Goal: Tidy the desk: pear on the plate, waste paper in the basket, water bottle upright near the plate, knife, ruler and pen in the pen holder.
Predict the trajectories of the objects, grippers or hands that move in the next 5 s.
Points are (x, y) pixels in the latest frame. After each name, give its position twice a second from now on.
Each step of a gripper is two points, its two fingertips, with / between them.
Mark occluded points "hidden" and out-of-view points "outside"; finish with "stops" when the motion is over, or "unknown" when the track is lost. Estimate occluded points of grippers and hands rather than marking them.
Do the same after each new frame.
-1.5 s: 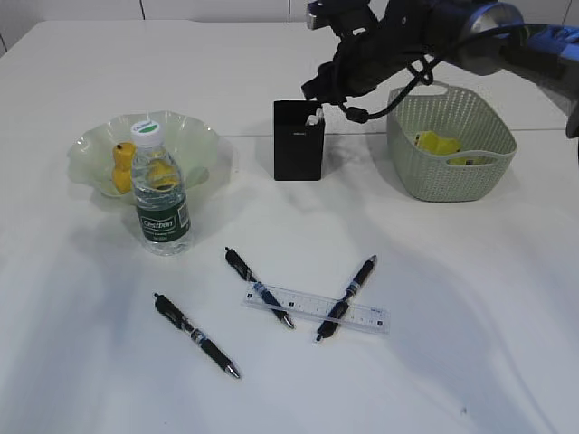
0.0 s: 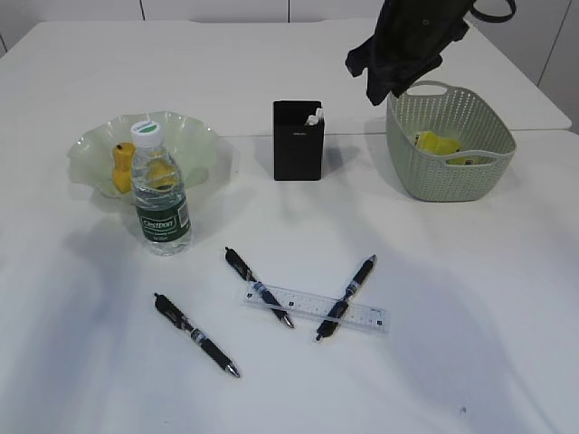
robot's right gripper: (374, 99)/(392, 92) (381, 116)/(399, 107) (394, 154)/(411, 144) (351, 210)/(363, 194) (335, 234)/(346, 218) (326, 267)/(334, 251) (321, 290)/(334, 261) (307, 290)/(321, 261) (300, 289)/(314, 261) (297, 307)/(312, 280) (298, 316)/(313, 289)

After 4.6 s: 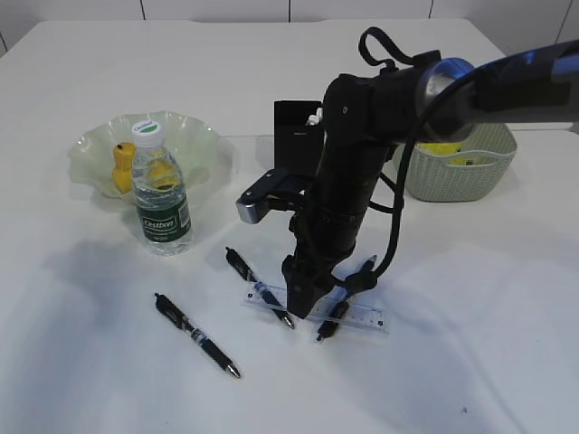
clear plastic ruler: (316, 308) (316, 308) (316, 308) (316, 308) (316, 308) (316, 308) (317, 297) (317, 290) (317, 287) (322, 289) (328, 292)
black pen: (260, 288) (260, 288) (260, 288) (260, 288) (260, 288) (261, 288) (261, 288) (263, 286) (264, 285) (269, 284) (274, 283)
robot's right gripper: (298, 311)/(312, 283) (299, 318)/(313, 290) (300, 320)/(314, 293) (301, 321)/(314, 294) (300, 320)/(314, 293) (316, 322)/(327, 294) (318, 315)/(328, 287) (322, 306)/(329, 276) (324, 309)/(331, 280) (325, 305)/(330, 287) (327, 308)/(331, 290)

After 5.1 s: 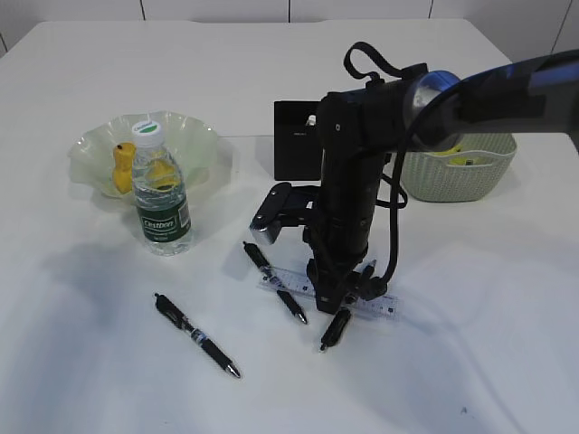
clear plastic ruler: (329, 293) (325, 296) (320, 292) (313, 273) (306, 252) (299, 227) (292, 205) (278, 179) (265, 152) (257, 120) (256, 92)
robot's right gripper: (328, 310)/(332, 292) (321, 311)/(327, 294) (320, 309)/(325, 292) (318, 304)/(324, 288) (300, 265)/(307, 249) (297, 240)/(304, 225) (291, 223)/(300, 208) (276, 203)/(288, 190) (262, 175)/(277, 163) (244, 129)/(261, 119) (242, 104)/(260, 95)

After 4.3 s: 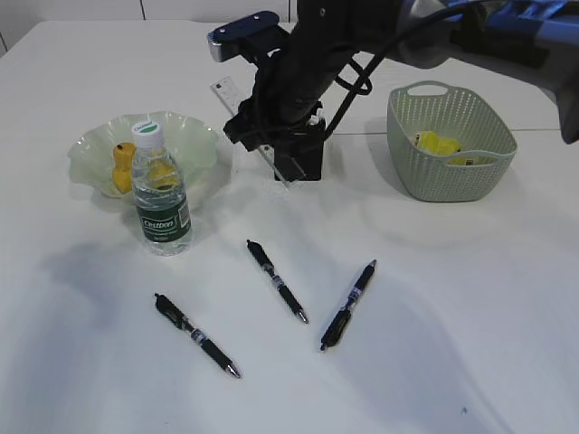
clear plastic ruler: (258, 132) (256, 104) (255, 77) (266, 67) (278, 57) (285, 59) (290, 64) (293, 75) (293, 81) (291, 105) (290, 118)
robot's right gripper: (250, 144)/(267, 134) (241, 119)/(259, 110) (248, 87)/(266, 79) (268, 53)/(287, 45) (266, 53)/(284, 47) (272, 57)/(290, 50) (283, 55)/(300, 50) (284, 74)/(301, 70) (284, 76)/(301, 72) (283, 82)/(301, 79) (281, 82)/(301, 78)

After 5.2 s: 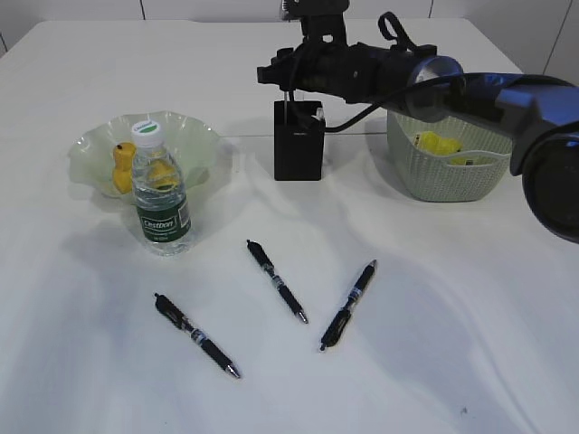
robot's right gripper: (280, 65)/(300, 62) (285, 46)/(305, 43) (286, 53)/(306, 49) (293, 66)/(313, 61) (315, 89)/(336, 86) (326, 84)/(349, 84) (329, 41)/(353, 43) (340, 68)/(365, 69) (348, 103)/(374, 103) (318, 140)/(344, 137) (302, 174)/(323, 166)

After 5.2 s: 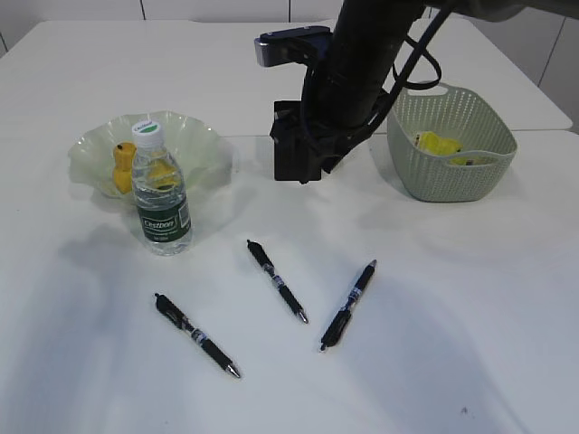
black pen: (277, 281) (277, 281) (277, 281) (277, 281) (277, 281) (277, 281) (278, 281) (283, 281) (288, 281) (294, 279) (299, 274)
robot's right gripper: (301, 174)/(321, 166) (290, 210)/(310, 201) (266, 227)/(285, 217) (259, 231)/(283, 218) (251, 253)/(275, 240) (249, 255)/(273, 242) (251, 263)/(275, 250) (267, 264)/(289, 248) (270, 261)/(293, 249) (277, 260)/(289, 254) (279, 259)/(287, 255)

